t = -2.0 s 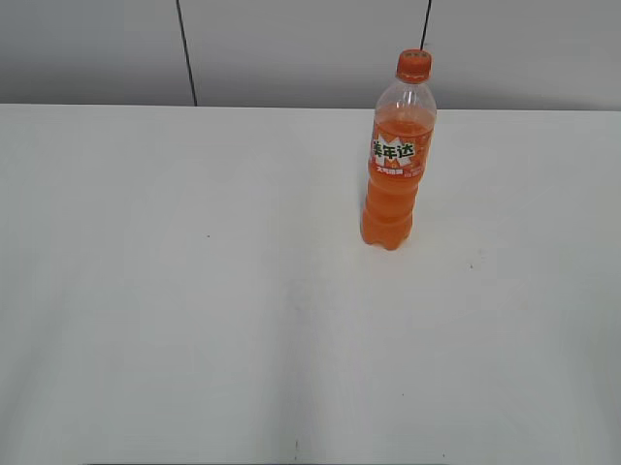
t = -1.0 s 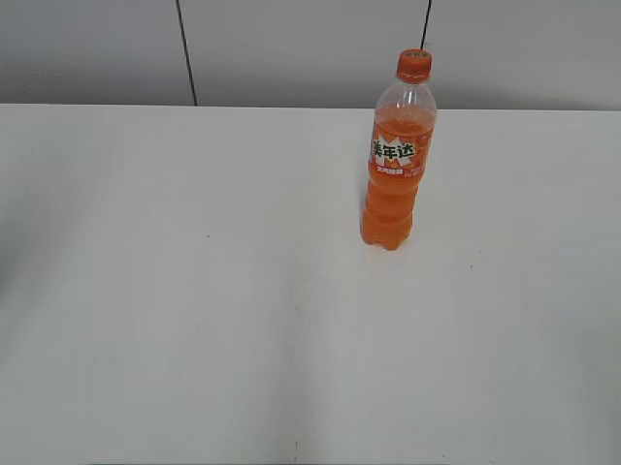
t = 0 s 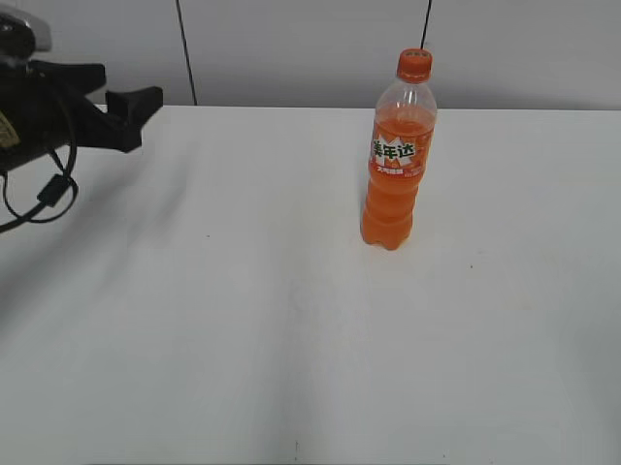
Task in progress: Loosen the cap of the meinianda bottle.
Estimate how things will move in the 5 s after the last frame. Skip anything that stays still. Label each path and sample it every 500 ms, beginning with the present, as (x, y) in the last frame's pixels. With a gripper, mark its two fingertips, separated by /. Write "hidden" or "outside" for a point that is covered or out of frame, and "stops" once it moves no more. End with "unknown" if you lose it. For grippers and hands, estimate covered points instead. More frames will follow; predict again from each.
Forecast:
orange soda bottle: (398, 155) (398, 155) (398, 155) (398, 155) (398, 155) (398, 155) (398, 155) (398, 155) (399, 154) (367, 162) (335, 170)
robot's left gripper: (117, 74)/(156, 91) (180, 132)/(209, 154) (263, 179)/(289, 207) (316, 169)/(342, 199) (347, 166)/(374, 195) (383, 182)/(410, 212) (397, 181)/(425, 209) (402, 171)/(430, 197) (406, 175)/(425, 192) (395, 168)/(408, 189) (361, 159)/(370, 185)

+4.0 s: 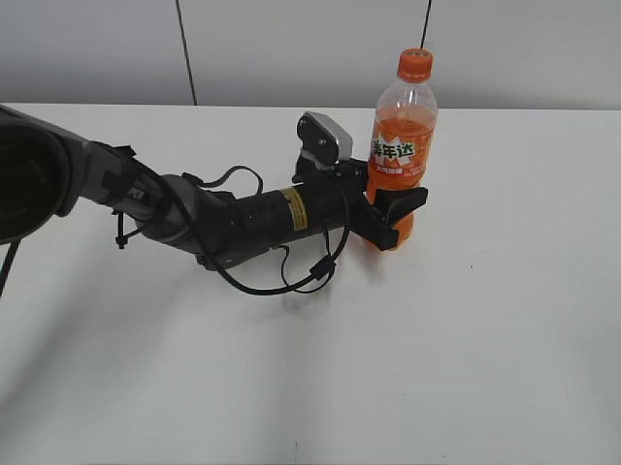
orange soda bottle: (399, 154) (367, 162) (335, 170) (312, 184) (304, 200) stops
robot's left gripper: (406, 175)/(425, 192) (395, 168)/(408, 189) (361, 159)/(370, 185) (321, 209)/(331, 237) (315, 229)/(328, 253) stops
robot's right gripper: outside outside outside outside outside outside outside outside outside outside (497, 25)/(562, 35)

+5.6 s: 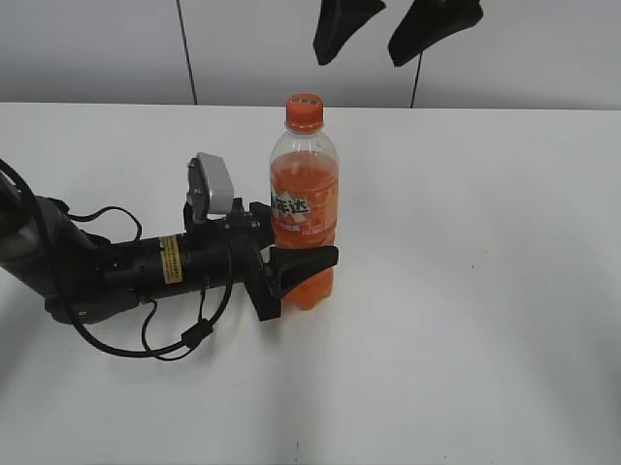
robot's right gripper: (326, 55)/(388, 57) (287, 77)/(351, 74) (274, 117)/(335, 109) (276, 111)/(331, 104) (275, 121)/(329, 113) (289, 120)/(319, 114) (293, 119)/(317, 108) (284, 128)/(293, 107) (290, 127)/(286, 102) (299, 126)/(285, 101) (302, 125)/(287, 100)

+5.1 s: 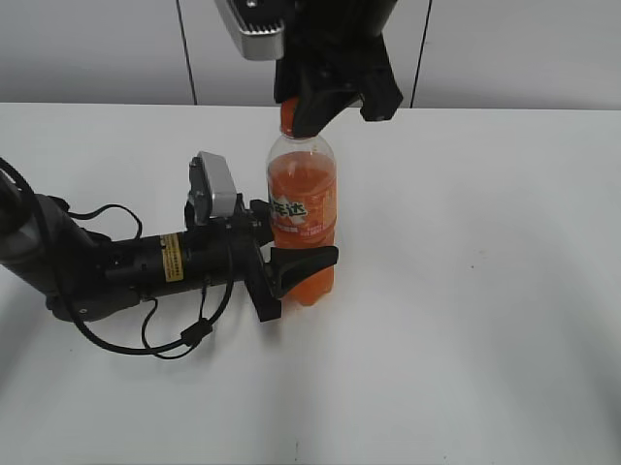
robot's right gripper: (302, 126)/(287, 100) (290, 120)/(285, 75) (258, 49)/(307, 37) (276, 60)/(328, 52) (274, 106)/(324, 96) (281, 121)/(325, 111) (286, 110)/(324, 101) (286, 110)/(324, 101) (289, 120)/(326, 111) (293, 119)/(319, 112) (300, 124)/(313, 105)

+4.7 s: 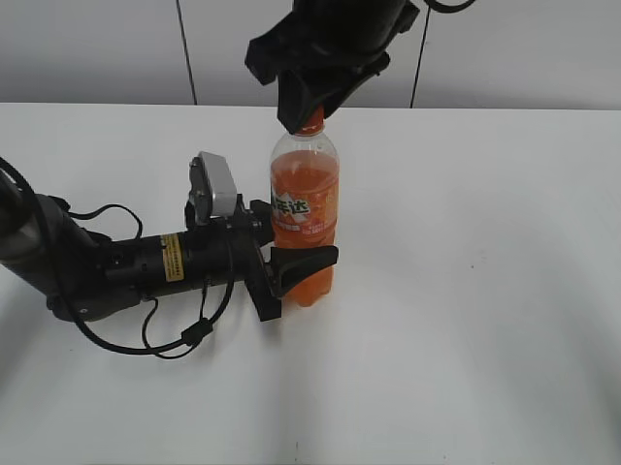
robot's right gripper: (294, 121)/(317, 109) (305, 125)/(308, 102) (312, 126)/(300, 100) (315, 125)/(298, 100) (315, 132)/(298, 92) (305, 111)/(310, 71) (282, 94)/(325, 82) (271, 91)/(333, 86) (279, 98)/(340, 91) (278, 111)/(338, 102) (284, 110)/(333, 103)

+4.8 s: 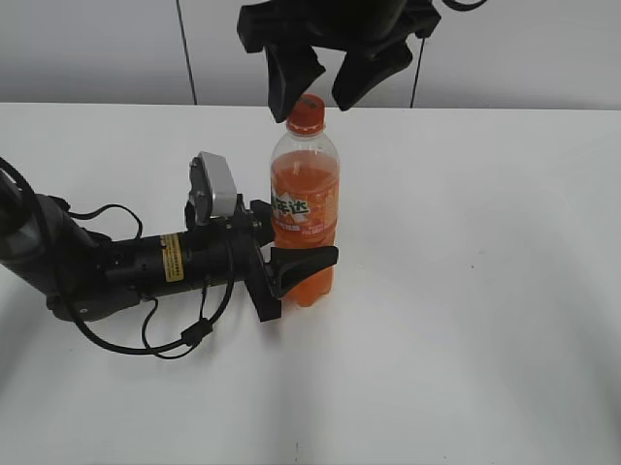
robot's right gripper: (282, 110)/(334, 102) (284, 118)/(332, 110) (293, 117)/(320, 110) (296, 122)/(315, 107) (306, 127)/(304, 103) (313, 127)/(298, 102) (315, 127)/(292, 104) (312, 130)/(289, 98) (311, 137)/(291, 86) (286, 59)/(332, 32) (276, 37)/(339, 35)

